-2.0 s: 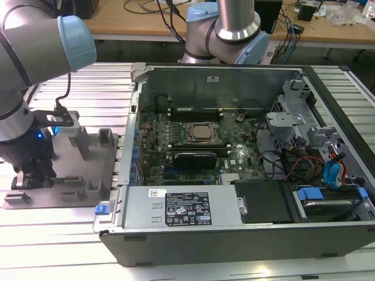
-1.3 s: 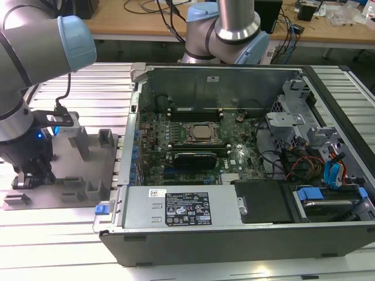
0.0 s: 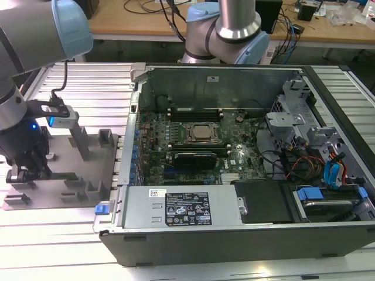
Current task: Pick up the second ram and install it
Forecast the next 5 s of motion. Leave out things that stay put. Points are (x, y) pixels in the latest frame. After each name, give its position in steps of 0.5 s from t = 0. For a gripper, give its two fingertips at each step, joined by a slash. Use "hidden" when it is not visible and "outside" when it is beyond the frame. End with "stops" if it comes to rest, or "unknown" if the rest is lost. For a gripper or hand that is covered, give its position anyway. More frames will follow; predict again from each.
green RAM stick: (43, 176) (41, 174) (39, 171) (37, 168) (35, 166) (32, 163) (29, 159) (26, 155) (23, 151) (21, 148) (19, 146)
black robot gripper: (46, 177)/(47, 174) (43, 175)/(45, 172) (40, 172)/(42, 169) (39, 170)/(40, 167) (37, 168)/(38, 165) (34, 164)/(36, 161) (31, 160)/(33, 158) (28, 157)/(30, 154) (25, 153)/(27, 150) (23, 150)/(25, 147) (21, 147)/(23, 144)

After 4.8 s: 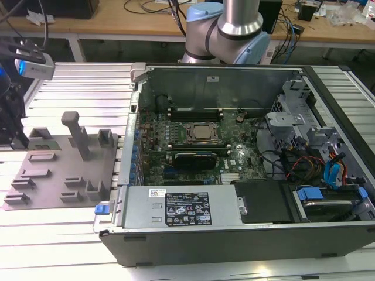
green RAM stick: (20, 146) (18, 145) (16, 142) (12, 137) (8, 132) (6, 126) (3, 119) (1, 111) (5, 110) (12, 110) (25, 110)
black robot gripper: (22, 148)/(24, 145) (20, 146)/(23, 143) (18, 143)/(20, 140) (14, 138)/(17, 136) (11, 134)/(13, 131) outside outside outside outside (16, 112)/(19, 108) (28, 112)/(30, 108)

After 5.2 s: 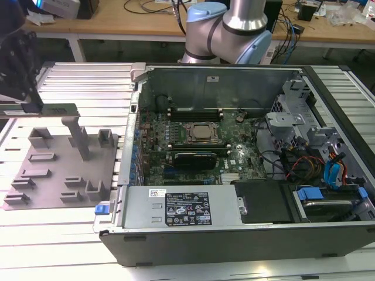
green RAM stick: (31, 110) (42, 110) (53, 110) (64, 110) (75, 110) (86, 110) (97, 110) (107, 110) (119, 110) (131, 110) (143, 110)
black robot gripper: (33, 112)/(36, 108) (44, 112)/(47, 108) (55, 112)/(58, 108) (67, 112)/(69, 108) (78, 112)/(80, 108) (88, 112)/(90, 108) (99, 112)/(101, 108) (110, 112)/(112, 108) (122, 112)/(123, 108) (134, 112)/(135, 108) (146, 111)/(147, 108)

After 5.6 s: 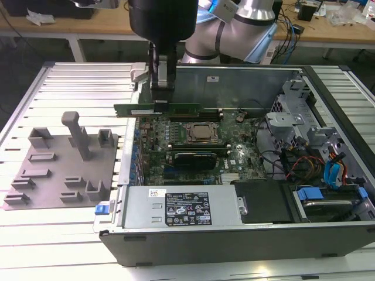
green RAM stick: (158, 110) (168, 111) (178, 111) (188, 112) (198, 112) (200, 111) (201, 109) (203, 108) (203, 110) (204, 113) (204, 115)
black robot gripper: (161, 111)/(161, 108) (171, 112)/(171, 108) (181, 112)/(182, 109) (192, 113)/(192, 109) (202, 114)/(202, 110) (204, 112)/(204, 108) (206, 110)/(206, 107) (207, 109)/(207, 106) (207, 111)/(207, 108) (207, 114)/(207, 111) (207, 117)/(207, 114)

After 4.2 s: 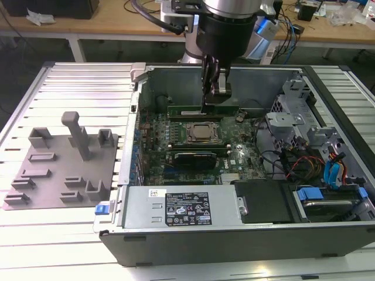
green RAM stick: (203, 111) (204, 114) (204, 115) (204, 115) (204, 118) (205, 121) (205, 124) (206, 126) (206, 129) (206, 132) (205, 135)
black robot gripper: (207, 112)/(207, 109) (207, 115)/(207, 112) (207, 117)/(207, 114) (207, 117)/(207, 114) (208, 119)/(208, 116) (208, 122)/(208, 119) (209, 125)/(209, 122) (209, 127)/(209, 124) (209, 130)/(209, 127) (209, 133)/(209, 131) (208, 136)/(208, 133)

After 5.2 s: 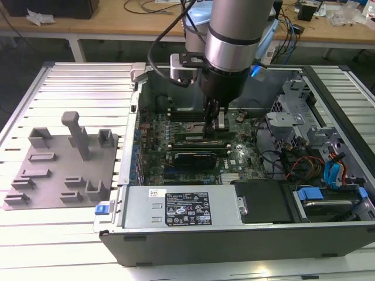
green RAM stick: (205, 136) (204, 139) (204, 141) (203, 139) (203, 138) (202, 140) (202, 142) stops
black robot gripper: (208, 138)/(208, 135) (207, 140)/(207, 138) (207, 142)/(207, 139) (206, 140)/(206, 137) (206, 139)/(206, 136) (205, 141)/(205, 138) (204, 143)/(204, 140) stops

